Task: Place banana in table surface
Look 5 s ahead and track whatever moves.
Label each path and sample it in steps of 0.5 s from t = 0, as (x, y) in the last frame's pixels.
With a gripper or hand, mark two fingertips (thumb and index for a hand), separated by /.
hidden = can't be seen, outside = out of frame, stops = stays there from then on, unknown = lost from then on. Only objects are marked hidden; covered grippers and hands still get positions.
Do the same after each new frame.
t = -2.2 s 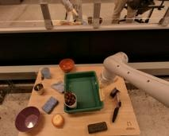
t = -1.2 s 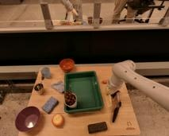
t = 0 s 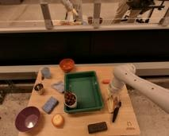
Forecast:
robot's right gripper: (117, 95)/(102, 97) (117, 95)/(101, 97) (117, 95)/(101, 97) (117, 96)/(101, 98) (117, 97)/(101, 100) (117, 97)/(101, 100) (117, 97)/(101, 100) stops

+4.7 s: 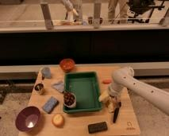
human hand: outside outside outside outside outside outside outside outside (82, 1)/(79, 2) (59, 21)/(56, 21) (58, 22)/(54, 22)

